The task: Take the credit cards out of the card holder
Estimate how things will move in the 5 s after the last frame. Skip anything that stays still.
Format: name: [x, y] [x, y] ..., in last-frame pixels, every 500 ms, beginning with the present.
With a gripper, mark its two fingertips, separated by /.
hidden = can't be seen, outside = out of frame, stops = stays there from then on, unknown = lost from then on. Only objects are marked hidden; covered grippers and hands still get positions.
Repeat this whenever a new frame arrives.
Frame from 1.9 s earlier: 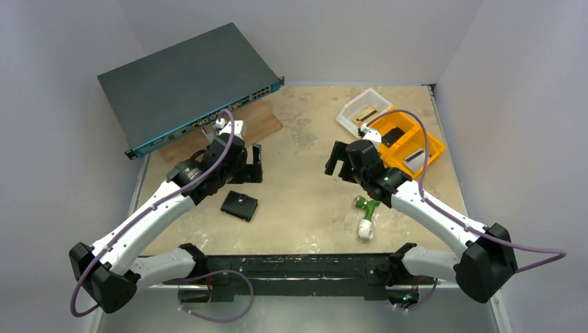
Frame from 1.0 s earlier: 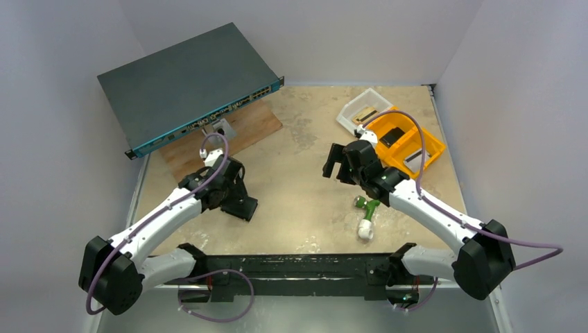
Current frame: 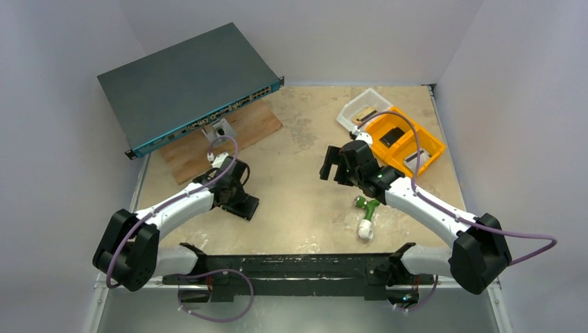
black card holder: [241, 205] [262, 205] [275, 206] [289, 207] [298, 208] [297, 208] [294, 208] [289, 207] [289, 205] [289, 204] [281, 206]
robot's left gripper: [239, 198]/[242, 197] [264, 197]/[264, 197] [298, 200]/[299, 200] [283, 193]/[284, 193] [273, 203]/[273, 203] [277, 205]/[277, 205] [277, 206]/[278, 205] [282, 201]/[283, 201] [281, 205]/[282, 204] [268, 196]/[272, 195] [262, 199]/[267, 199]
robot's right gripper: [321, 171]/[347, 176] [321, 174]/[347, 179] [322, 182]/[347, 186] [313, 197]/[332, 195] [296, 200]/[309, 197] [298, 205]/[306, 202] [299, 203]/[300, 203] [293, 205]/[294, 204] [297, 201]/[298, 201] [298, 195]/[299, 195] [291, 191]/[293, 191]

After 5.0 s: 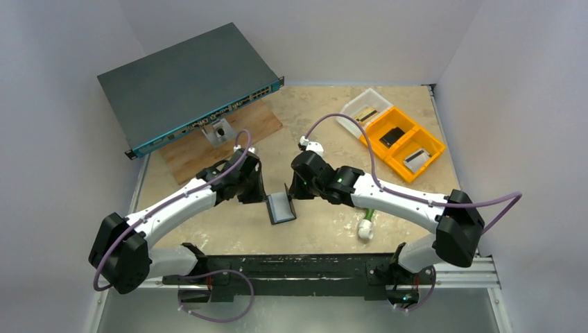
black card holder: [281, 206] [282, 205] [290, 206] [290, 206] [290, 207] [292, 209] stops
robot's left gripper: [262, 200]/[267, 199] [264, 202]/[268, 202] [267, 205]/[270, 205] [274, 201]/[276, 201] [281, 200]/[283, 200] [289, 200]/[291, 200] [293, 201]/[294, 201] [289, 199]/[292, 199] [279, 200]/[281, 200] [283, 204]/[284, 204] [291, 206]/[291, 206]
robot's right gripper: [291, 191]/[292, 191] [306, 195]/[307, 195] [322, 203]/[323, 203] [320, 202]/[321, 202] [320, 201]/[322, 201] [311, 187]/[320, 188] [300, 201]/[311, 201] [301, 205]/[308, 205] stops

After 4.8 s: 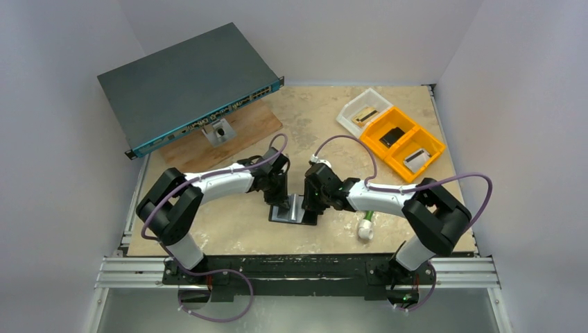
black card holder: [293, 210] [295, 211] [295, 211] [295, 211] [295, 211] [295, 211] [295, 211] [298, 211] [303, 211] [307, 211] [308, 211]
black credit card: [284, 209] [286, 209] [287, 209] [287, 209] [287, 209] [287, 209] [287, 209] [291, 209] [296, 210] [300, 210] [301, 210]
robot's left gripper: [289, 206]/[289, 206] [294, 206]/[295, 206] [297, 207]/[299, 207] [306, 206]/[310, 206] [311, 205]/[314, 204] [310, 198]/[313, 197] [289, 189]/[295, 187] [280, 205]/[282, 204] [288, 211]/[288, 211] stops
robot's right gripper: [302, 206]/[306, 206] [301, 197]/[309, 197] [304, 198]/[313, 198] [307, 193]/[317, 193] [315, 197]/[318, 197] [310, 209]/[311, 209] [308, 210]/[309, 210] [303, 199]/[304, 199] [304, 198]/[310, 199] [304, 204]/[311, 205] [305, 206]/[310, 208]

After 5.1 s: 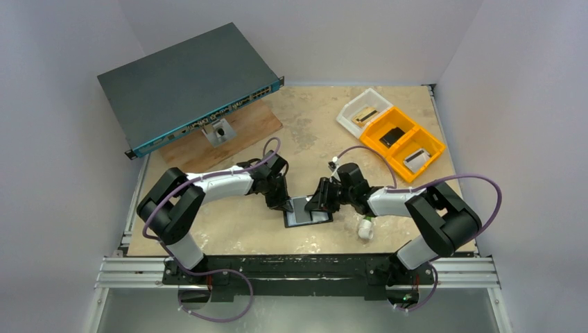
robot's left gripper: [291, 209]/[292, 209] [291, 210]/[292, 209] [291, 209]/[291, 209] [290, 209]/[291, 209] [290, 209]/[291, 209] [290, 209]/[291, 209] [289, 209]/[290, 209] [288, 208]/[288, 208] [287, 208]/[287, 208] [276, 208]/[279, 207] [295, 196]/[298, 195]
robot's right gripper: [305, 207]/[310, 208] [307, 206]/[309, 207] [309, 206]/[309, 206] [311, 205]/[312, 205] [312, 205]/[314, 206] [309, 205]/[312, 206] [312, 205]/[312, 206] [314, 205]/[314, 205] stops

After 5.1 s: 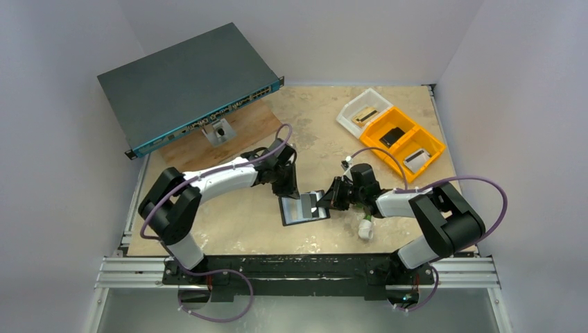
black credit card: [309, 205] [311, 205] [310, 205] [308, 205] [307, 205] [308, 205] [311, 203] [315, 200] [320, 194] [330, 172] [351, 154]
robot's left gripper: [297, 197]/[299, 197] [298, 204]/[298, 204] [298, 204]/[298, 204] [297, 204]/[298, 204] [297, 204]/[298, 204] [296, 204]/[296, 204] [295, 204]/[296, 204] [294, 204]/[294, 203] [283, 201]/[292, 200] [271, 195]/[290, 196] [268, 203]/[286, 206]
robot's right gripper: [317, 203]/[318, 204] [312, 201]/[318, 204] [311, 201]/[317, 203] [310, 201]/[314, 203] [311, 203]/[312, 203] [313, 202]/[314, 202] [318, 202]/[318, 202] [321, 198]/[322, 198] [322, 192]/[323, 192] [328, 177]/[328, 177] [373, 139]/[374, 139]

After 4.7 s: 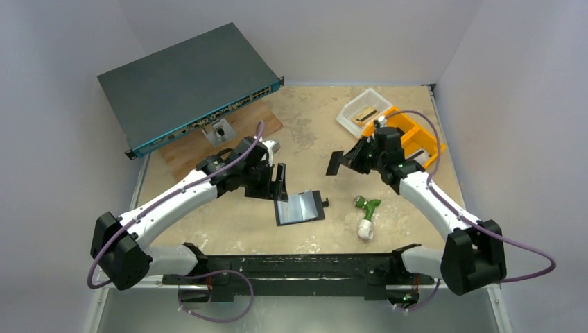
black card holder: [300, 208] [300, 208] [300, 208] [300, 208] [300, 208] [300, 208] [300, 208] [298, 208] [289, 212] stops
black credit card: [334, 163] [362, 147] [390, 132] [391, 137] stops
robot's left gripper: [269, 197]/[287, 199] [268, 205]/[286, 208] [268, 205]/[286, 208] [267, 204]/[286, 206] [254, 202]/[273, 200] [251, 206]/[270, 202] [252, 205]/[270, 201] [255, 208]/[273, 203] [265, 211]/[275, 209] [273, 209]/[280, 208] [277, 210]/[282, 209]
robot's right gripper: [340, 160]/[341, 160] [388, 135]/[389, 136] [395, 126]/[395, 127] [393, 121]/[402, 131] [322, 144]/[335, 147] [289, 193]/[302, 192] [290, 202]/[303, 200] [291, 206]/[299, 204] [287, 209]/[288, 209] stops

